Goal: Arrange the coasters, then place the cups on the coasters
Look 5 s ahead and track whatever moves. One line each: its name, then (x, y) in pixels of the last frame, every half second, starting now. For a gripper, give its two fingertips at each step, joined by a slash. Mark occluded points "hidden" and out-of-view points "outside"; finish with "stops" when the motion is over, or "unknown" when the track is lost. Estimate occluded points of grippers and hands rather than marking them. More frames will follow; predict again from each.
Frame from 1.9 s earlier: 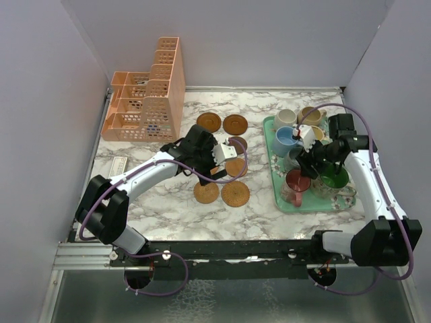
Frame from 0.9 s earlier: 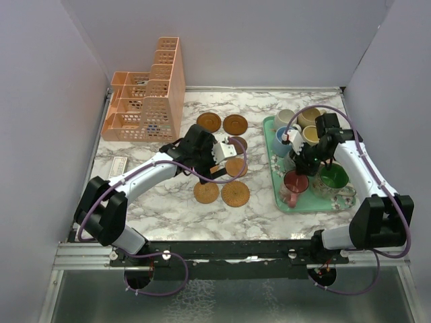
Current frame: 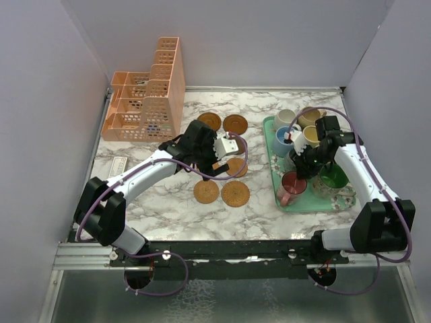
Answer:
pink mug with red interior: (292, 188) (291, 188) (284, 153) (277, 132) (275, 130) (273, 130) (259, 135) (227, 127) (213, 111) stops
robot's left gripper: (211, 152)/(219, 174) (217, 155)/(222, 177) (235, 147)/(240, 169) (253, 132)/(262, 154) (253, 133)/(261, 147) (253, 141)/(255, 145) (248, 143)/(250, 147) (211, 128)/(214, 131) (203, 115)/(206, 117) stops
robot's right gripper: (298, 177)/(300, 174) (297, 177)/(298, 176) (294, 144)/(295, 143) (282, 125)/(283, 124) (274, 126)/(276, 126) (275, 126)/(276, 125) (270, 132)/(273, 130) (269, 125)/(274, 122) (270, 145)/(274, 141) stops

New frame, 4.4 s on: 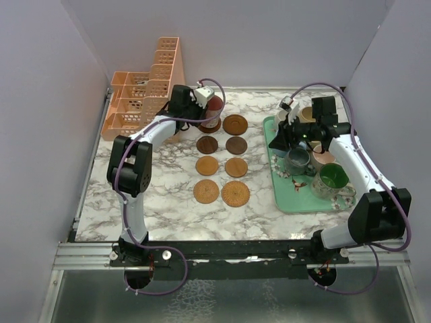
robot's left gripper: (202, 116)/(205, 118) (202, 116)/(205, 118) (201, 116)/(204, 118) (200, 116)/(203, 118) (199, 113)/(203, 116) (199, 114)/(203, 118) (196, 110)/(204, 117) (193, 102)/(207, 114) (194, 111)/(209, 127) (210, 121)/(220, 142) (213, 125)/(223, 146)
robot's right gripper: (269, 145)/(273, 141) (270, 147)/(273, 143) (269, 147)/(273, 143) (269, 147)/(273, 143) (269, 147)/(273, 143) (270, 147)/(273, 143) (279, 141)/(286, 136) (287, 126)/(300, 116) (288, 125)/(297, 115) (301, 149)/(310, 139) (333, 168)/(344, 158)

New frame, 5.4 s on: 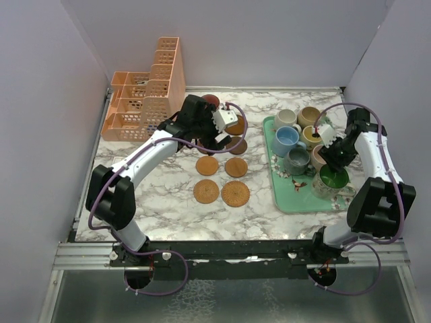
floral mug with green interior: (331, 182) (325, 186) (316, 189) (316, 189) (311, 189) (308, 189) (308, 190) (308, 190) (306, 185) (302, 172) (276, 140)
robot's left gripper: (214, 126)/(224, 147) (215, 129)/(224, 150) (216, 133)/(225, 153) (218, 133)/(226, 154) (218, 133)/(226, 154) (220, 134)/(228, 156) (221, 135)/(229, 156) (222, 135)/(229, 156) (222, 134)/(229, 156) (217, 132)/(226, 153) (200, 112)/(214, 132)
robot's right gripper: (332, 171)/(339, 163) (332, 174)/(334, 173) (324, 182)/(331, 178) (318, 175)/(326, 163) (315, 177)/(318, 173) (317, 180)/(320, 179) (314, 183)/(325, 174) (312, 180)/(317, 173) (312, 181)/(314, 178) (312, 160)/(314, 158) (285, 130)/(287, 128)

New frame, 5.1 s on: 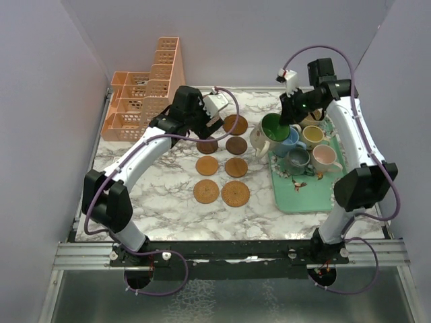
floral mug with green interior: (269, 133) (247, 112) (242, 111) (241, 112) (242, 112) (242, 112) (242, 114) (245, 120) (246, 128) (247, 114) (246, 109)
robot's left gripper: (195, 109)/(211, 129) (189, 111)/(205, 130) (205, 118)/(218, 138) (223, 117)/(234, 135) (227, 118)/(235, 130) (229, 122)/(235, 131) (229, 123)/(233, 128) (233, 120)/(236, 123) (236, 123)/(238, 126) (237, 115)/(239, 118) (236, 105)/(238, 108)
robot's right gripper: (280, 123)/(281, 121) (257, 104)/(259, 103) (249, 104)/(251, 103) (248, 104)/(250, 103) (248, 108)/(249, 108) (248, 106)/(250, 105) (249, 107)/(251, 106) (254, 105)/(257, 103) (254, 101)/(258, 99) (273, 97)/(277, 96) (279, 106)/(283, 105)

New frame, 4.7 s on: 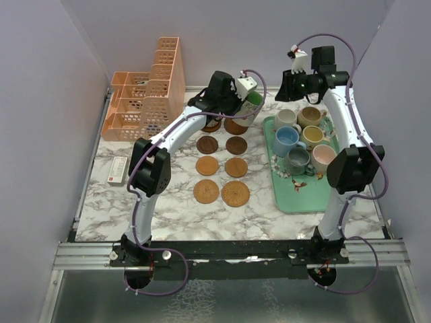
floral mug with green interior: (247, 109) (245, 110) (244, 110) (243, 110) (243, 110) (241, 113) (239, 114) (239, 115) (241, 116) stops
robot's left gripper: (237, 106)/(240, 109) (235, 107)/(237, 110) (233, 105)/(235, 108) (232, 107)/(235, 110) (232, 110)/(234, 112) (229, 116)/(231, 118) (227, 119)/(231, 122) (227, 121)/(231, 125) (228, 120)/(230, 122) (230, 118)/(232, 120) (231, 116)/(233, 118)
robot's right gripper: (276, 99)/(280, 98) (282, 108)/(285, 107) (281, 108)/(285, 107) (281, 108)/(285, 107) (281, 110)/(285, 109) (282, 110)/(285, 110) (282, 112)/(285, 112) stops

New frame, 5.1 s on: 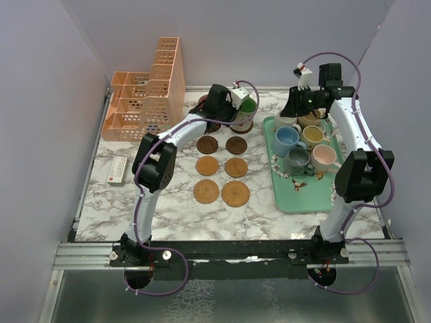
robot's left gripper: (231, 115)/(234, 117) (233, 108)/(236, 110) (235, 104)/(238, 106) (237, 107)/(240, 109) (238, 109)/(241, 111) (236, 114)/(238, 116) (232, 117)/(235, 119) (228, 116)/(234, 122) (227, 113)/(234, 119) (228, 114)/(235, 121) (229, 118)/(234, 123)
robot's right gripper: (281, 115)/(284, 114) (282, 115)/(284, 114) (282, 114)/(285, 114) (284, 114)/(286, 114) (284, 114)/(287, 114) (284, 114)/(287, 114) (284, 114)/(287, 114) (284, 114)/(287, 114) (281, 113)/(285, 112) (264, 107)/(271, 104) (253, 109)/(261, 107)

